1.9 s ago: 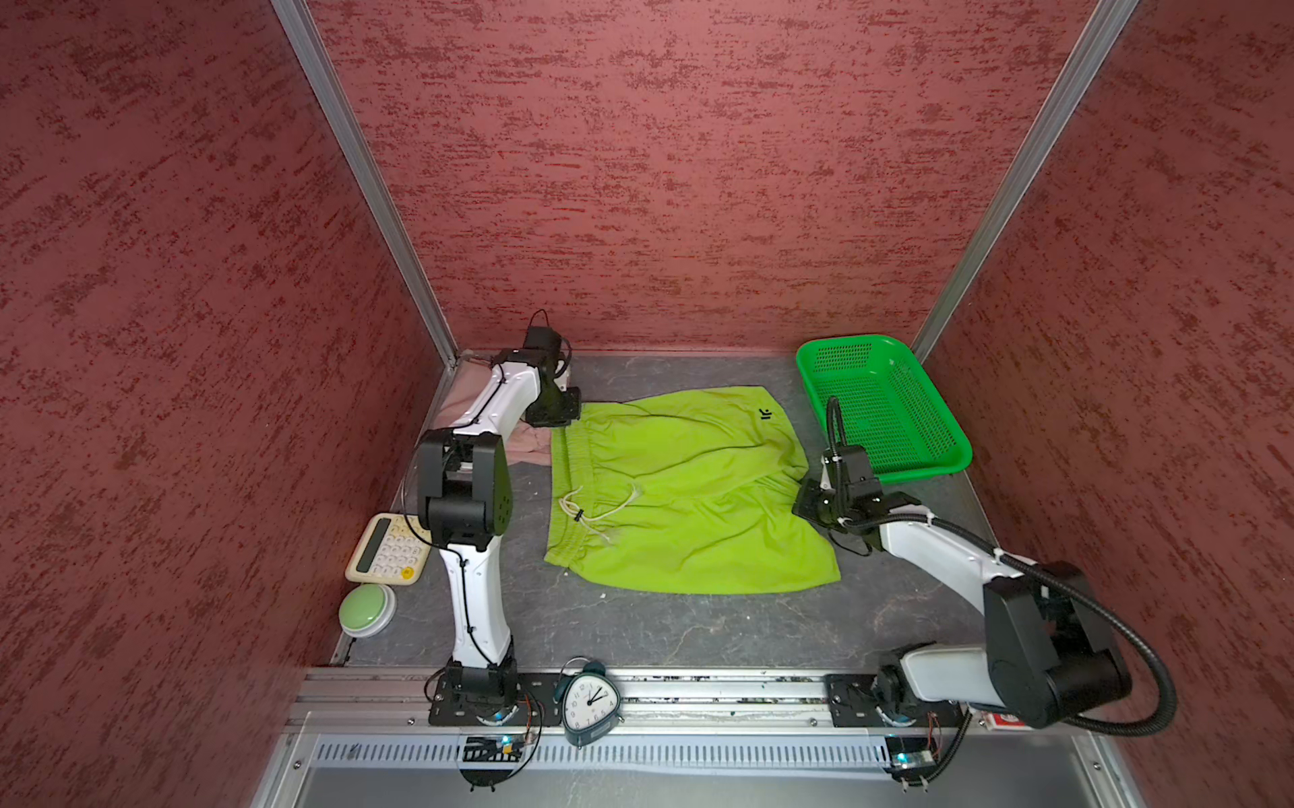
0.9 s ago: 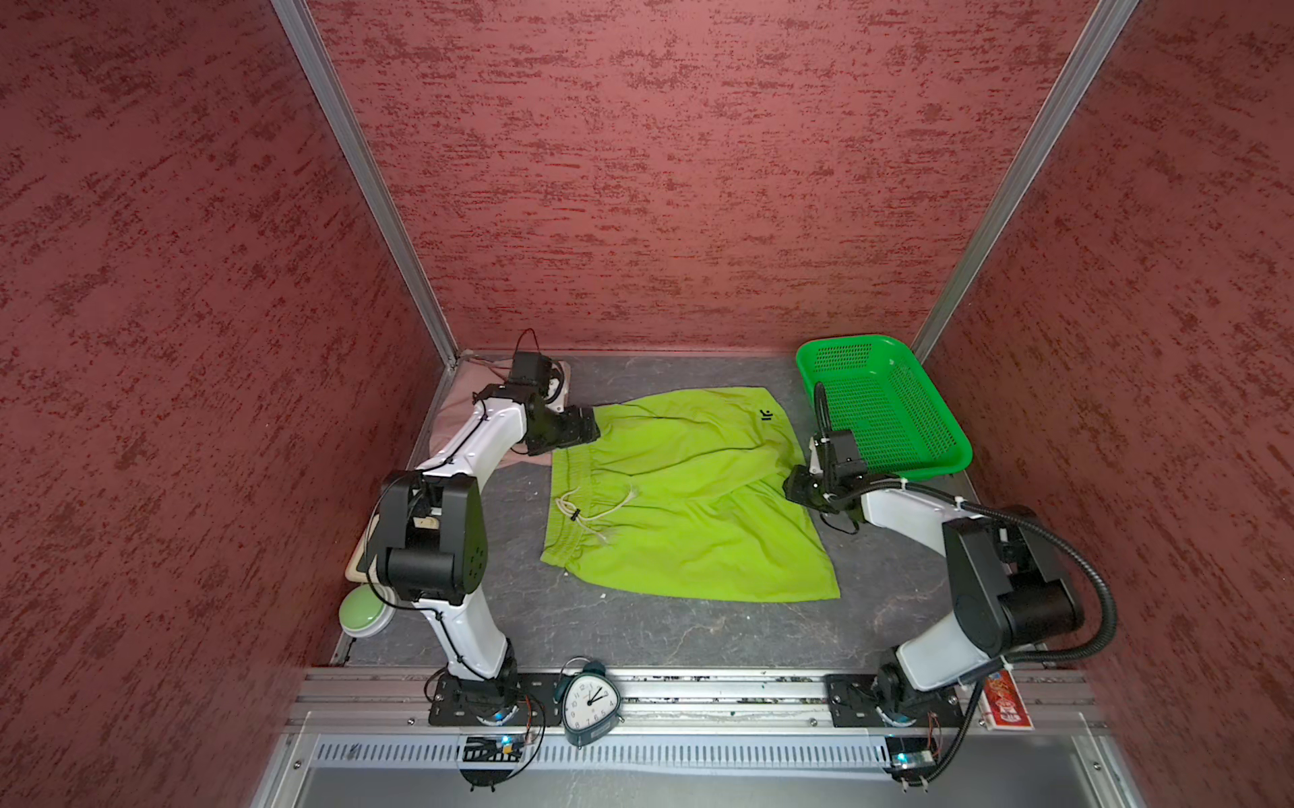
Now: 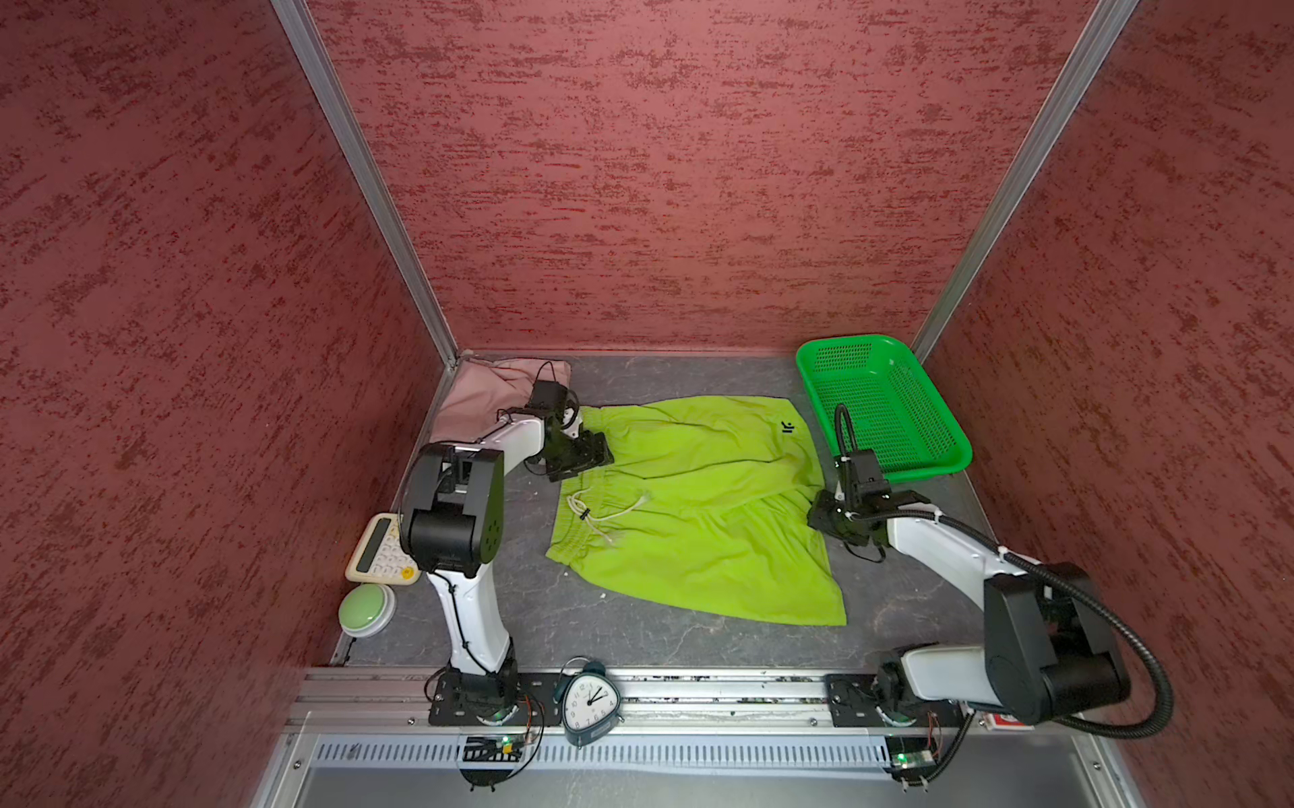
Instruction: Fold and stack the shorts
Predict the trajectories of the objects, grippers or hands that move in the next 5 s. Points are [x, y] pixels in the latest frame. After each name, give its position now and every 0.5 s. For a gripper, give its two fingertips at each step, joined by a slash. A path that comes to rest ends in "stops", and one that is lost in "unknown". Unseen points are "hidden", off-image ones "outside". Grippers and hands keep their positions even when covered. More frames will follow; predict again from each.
robot's left gripper: [578, 472]/[612, 461] [548, 490]/[586, 463] [539, 569]/[574, 527] [540, 597]/[572, 551] [547, 595]/[580, 551] [551, 580]/[575, 552] [562, 555]/[563, 554] [546, 510]/[547, 509] [548, 506]/[550, 505] [536, 517]/[538, 516] [542, 493]/[543, 492]
robot's right gripper: [810, 514]/[832, 524] [813, 515]/[839, 533] [815, 601]/[847, 631] [808, 611]/[835, 637] [817, 607]/[818, 608] [824, 605]/[825, 605] [830, 596]/[831, 597] [855, 520]/[856, 521] [881, 510]/[882, 511] [876, 494]/[877, 494] [841, 465]/[842, 465]

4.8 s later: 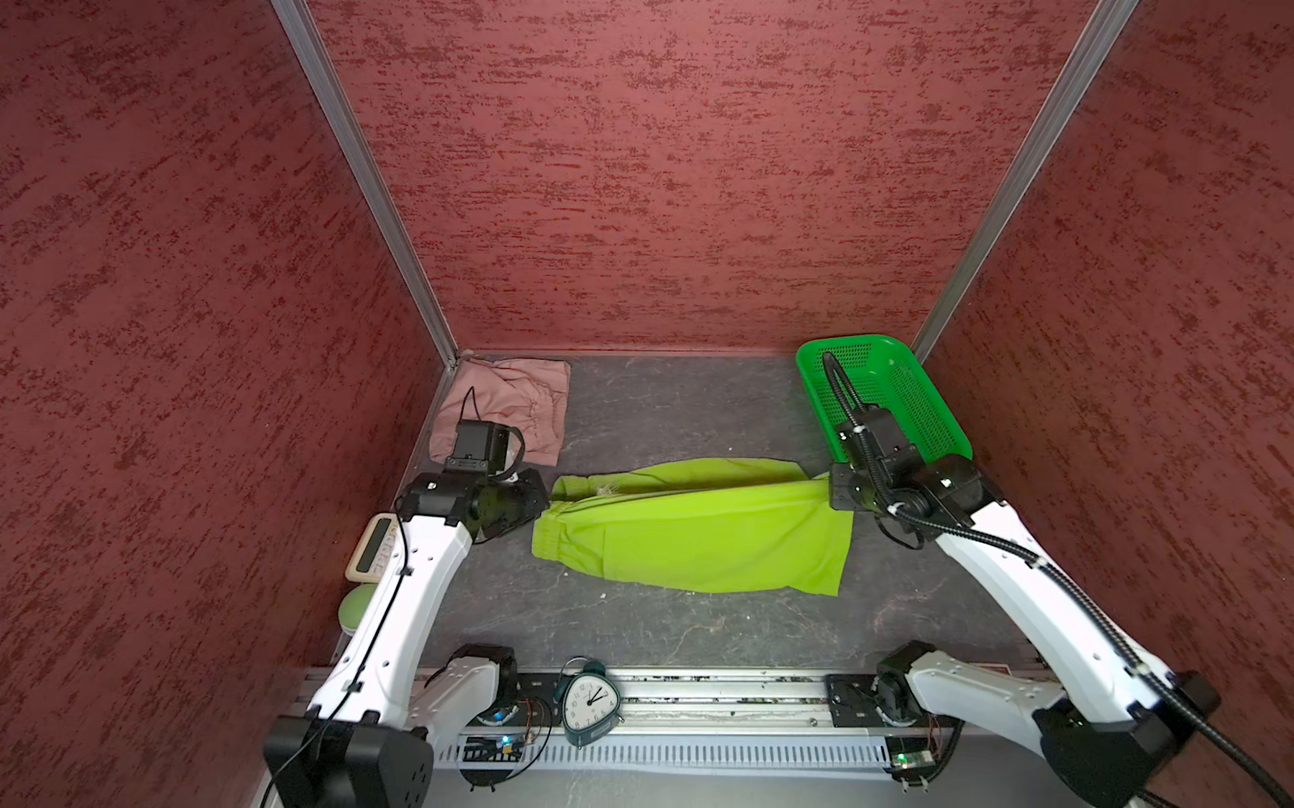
lime green shorts: [702, 525] [688, 518] [675, 511] [675, 511] [675, 511] [674, 510] [668, 503] stops
robot's left gripper: [539, 505]/[540, 504] [542, 486]/[543, 486] [533, 478]/[547, 471] [509, 451]/[551, 427] [573, 464]/[615, 451] [594, 481]/[634, 474] [571, 458]/[609, 446] [571, 447]/[606, 429] [555, 496]/[591, 472] [555, 500]/[590, 476] [549, 509]/[582, 482]
robot's right gripper: [852, 481]/[853, 481] [820, 445]/[821, 445] [794, 452]/[810, 449] [816, 469]/[848, 473] [788, 492]/[793, 493] [764, 462]/[768, 462] [759, 452]/[769, 454] [806, 482]/[830, 491] [787, 549]/[807, 563] [770, 554]/[787, 563] [794, 527]/[795, 527]

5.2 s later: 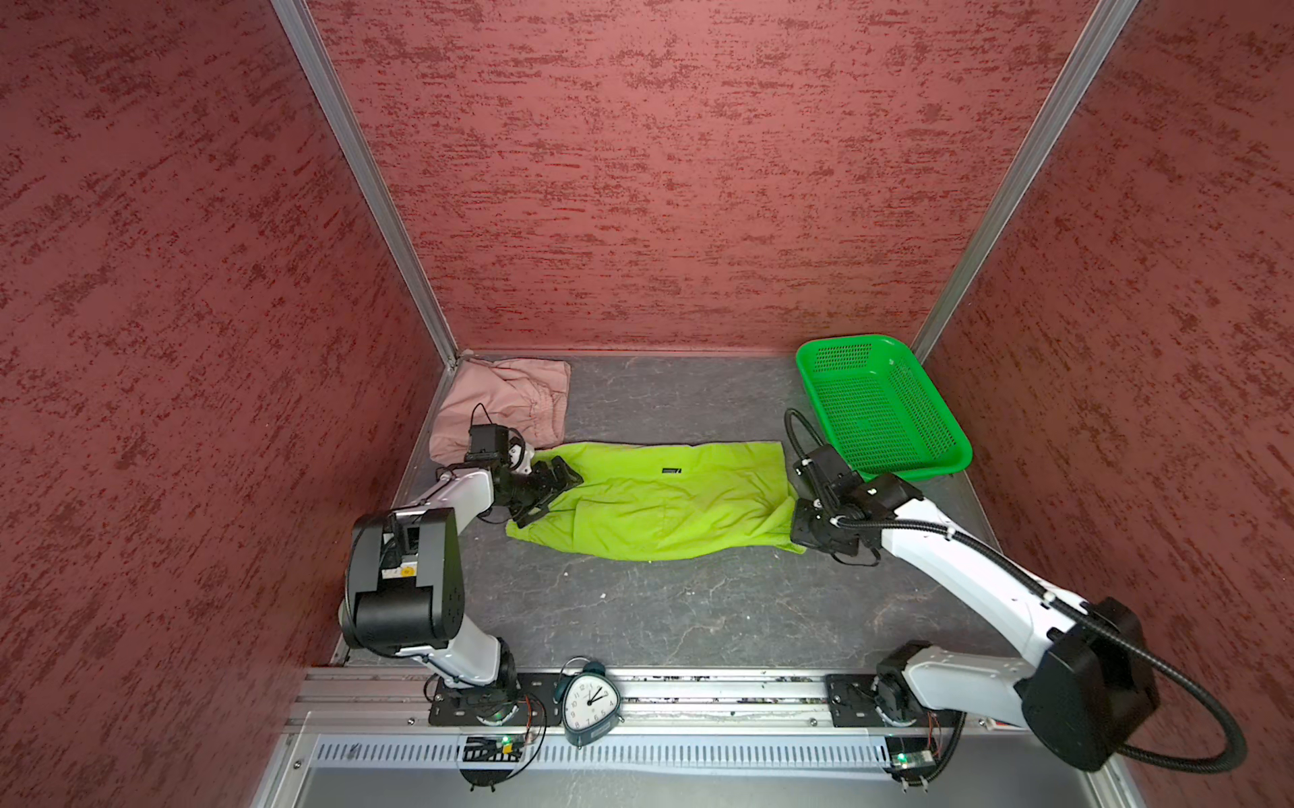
robot's left gripper: [548, 509]/[580, 482] [549, 508]/[581, 481] [551, 508]/[585, 483] [547, 513]/[583, 488] [549, 512]/[585, 487] [547, 463]/[587, 445] [575, 472]/[615, 460] [571, 487]/[611, 473] [455, 427]/[506, 402] [434, 474]/[473, 436] [414, 474]/[445, 430]
robot's right gripper: [806, 535]/[810, 536] [810, 540]/[836, 553] [798, 526]/[808, 532] [778, 557]/[781, 559] [792, 534]/[800, 538] [720, 490]/[730, 491] [735, 537]/[746, 540] [746, 498]/[765, 502] [625, 527]/[651, 495] [538, 597]/[553, 542] [545, 583]/[553, 535]

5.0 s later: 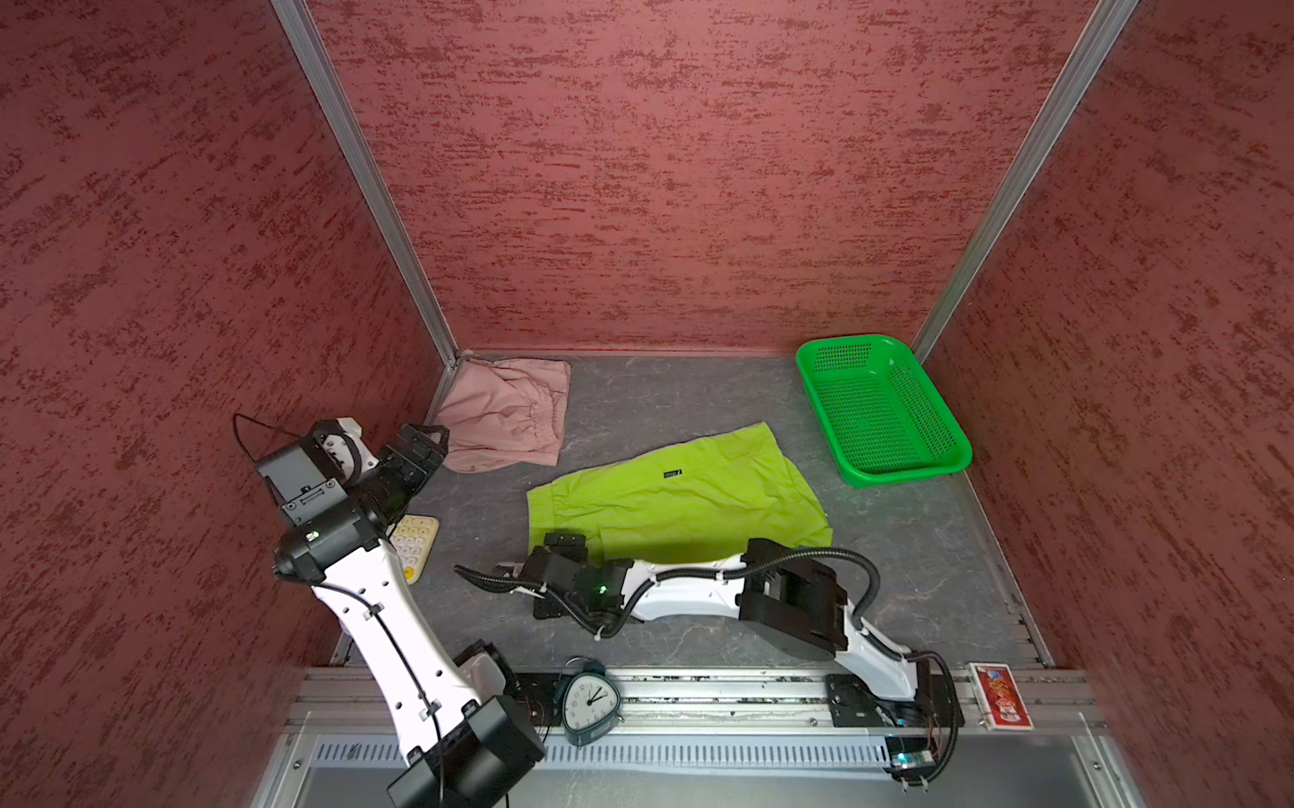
lime green shorts: [675, 509] [683, 503] [689, 502] [696, 500] [702, 499] [691, 498] [654, 492] [647, 487] [625, 481] [621, 483] [638, 495]
robot's left gripper: [414, 474]/[445, 430] [415, 484]/[442, 438] [482, 518]/[498, 474] [539, 539]/[551, 495] [561, 532]/[577, 495] [570, 497]/[571, 495] [552, 450]/[554, 449] [544, 439]/[546, 438] [530, 419]/[533, 417] [544, 404]/[547, 403] [594, 420]/[597, 420]
robot's right gripper: [545, 583]/[553, 535] [554, 555]/[555, 553] [574, 526]/[575, 524] [571, 534]/[572, 532] [568, 534]/[569, 532] [561, 540]/[577, 512] [656, 516]/[662, 511] [612, 563]/[614, 560] [641, 483]/[653, 475] [722, 526]/[744, 521] [708, 542]/[729, 538]

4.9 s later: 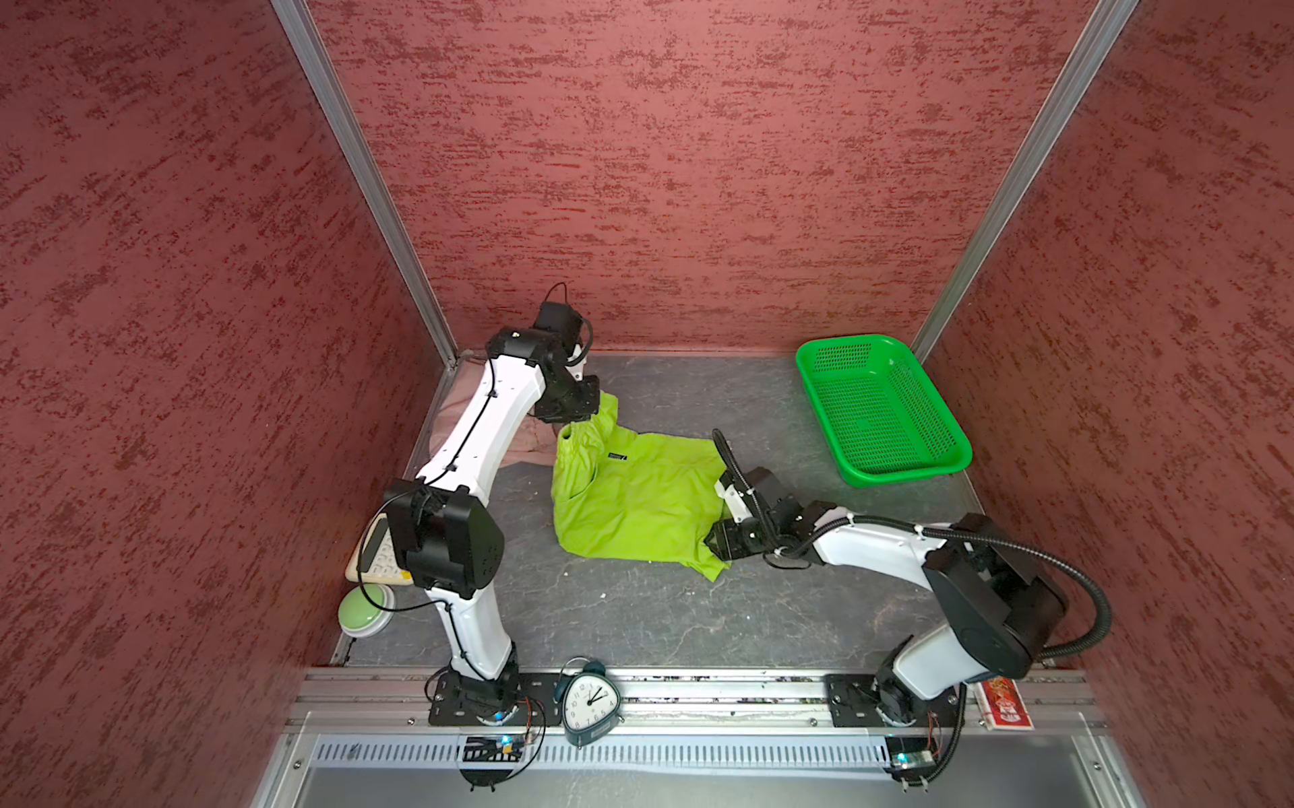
lime green shorts: [637, 495] [643, 497] [605, 481] [624, 492] [642, 499] [650, 501] [651, 501] [651, 499] [649, 499] [653, 505] [682, 525]
robot's left gripper: [585, 417]/[588, 417] [571, 412]/[574, 412] [532, 397]/[535, 397] [580, 414]/[583, 414] [629, 437]/[632, 437] [638, 438]/[641, 438] [611, 419]/[614, 419] [610, 420]/[613, 419] [611, 425]/[613, 425] [612, 425]/[615, 425] [668, 453]/[671, 453]
robot's right gripper: [706, 543]/[726, 539] [691, 501]/[707, 496] [619, 542]/[635, 531] [705, 544]/[723, 539] [695, 545]/[709, 542] [704, 558]/[725, 552] [693, 549]/[718, 541] [695, 556]/[710, 550] [705, 549]/[706, 549] [710, 590]/[735, 579] [758, 519]/[784, 521]

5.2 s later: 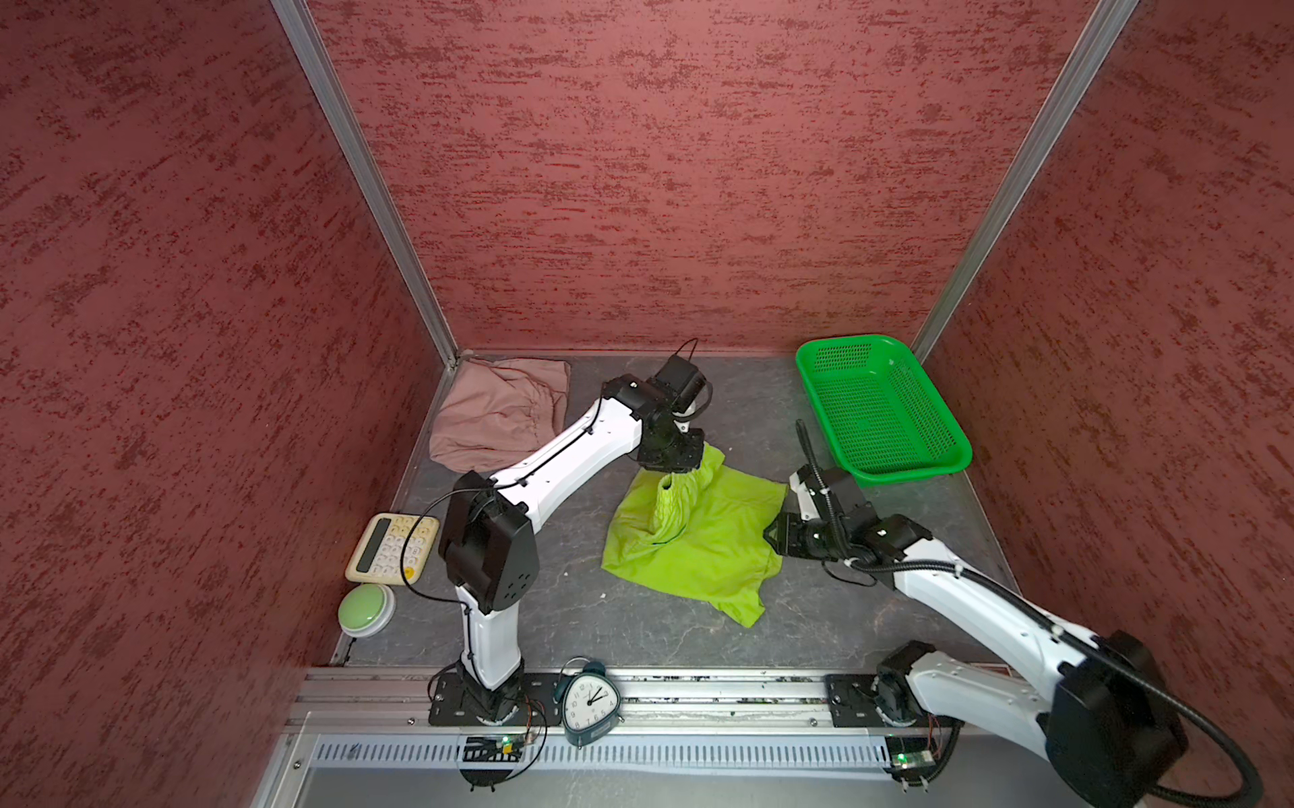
lime green shorts: [693, 533] [677, 513] [662, 501] [647, 489] [645, 493] [655, 503] [669, 513] [685, 517] [695, 525] [691, 520] [685, 515]
robot's left gripper: [685, 467]/[688, 467] [615, 410]/[618, 410] [597, 410]/[600, 410] [587, 406]/[590, 405] [592, 402]/[595, 402] [612, 414]/[615, 414] [660, 444]/[663, 444] [695, 474]/[709, 474] [678, 434]/[727, 435] [605, 464]/[650, 460] [625, 489]/[668, 489]
robot's right gripper: [764, 535]/[785, 537] [668, 542]/[679, 538] [607, 557]/[608, 556] [580, 547]/[580, 547] [607, 535]/[618, 523] [699, 571]/[700, 570] [697, 574]/[697, 574] [697, 582]/[719, 573] [753, 541]/[771, 536] [741, 554]/[746, 554] [737, 555]/[747, 555]

